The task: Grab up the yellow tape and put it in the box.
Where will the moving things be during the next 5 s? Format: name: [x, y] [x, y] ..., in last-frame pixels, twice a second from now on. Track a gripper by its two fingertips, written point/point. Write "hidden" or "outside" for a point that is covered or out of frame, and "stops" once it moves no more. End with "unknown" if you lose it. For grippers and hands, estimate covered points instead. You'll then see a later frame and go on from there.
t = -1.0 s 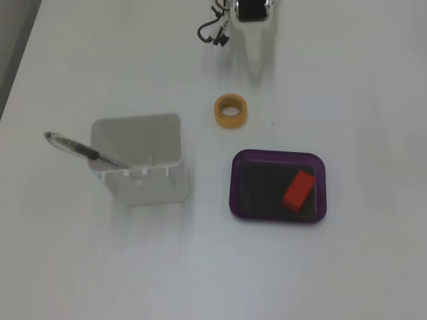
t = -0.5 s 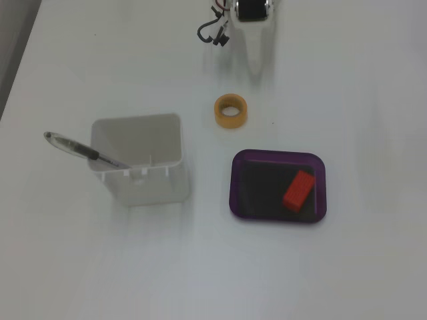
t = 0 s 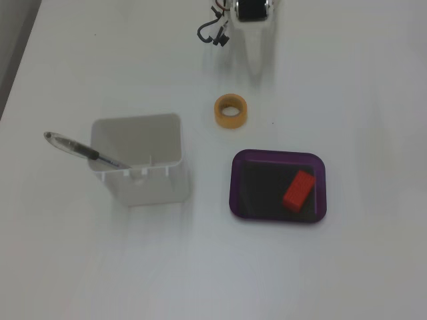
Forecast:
yellow tape roll: [231, 111] [231, 111] [231, 111] [231, 111] [237, 103] [252, 85] [282, 63] [295, 122] [274, 166] [268, 174] [268, 185]
gripper: [254, 70]/[254, 70] [245, 61]/[245, 62] [233, 63]/[236, 71] [230, 84]/[233, 94] [230, 94]/[233, 104] [231, 92]/[231, 92] [279, 59]/[280, 59] [294, 121]/[295, 121] [273, 163]/[273, 163] [269, 164]/[269, 165] [264, 160]/[264, 166]

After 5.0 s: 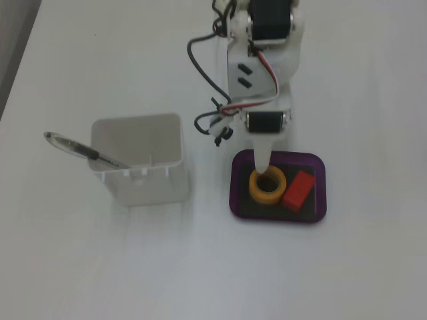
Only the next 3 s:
gripper: [264, 160]/[264, 166] [267, 34]/[267, 36] [257, 41]/[258, 43] [255, 69]/[255, 70] stops

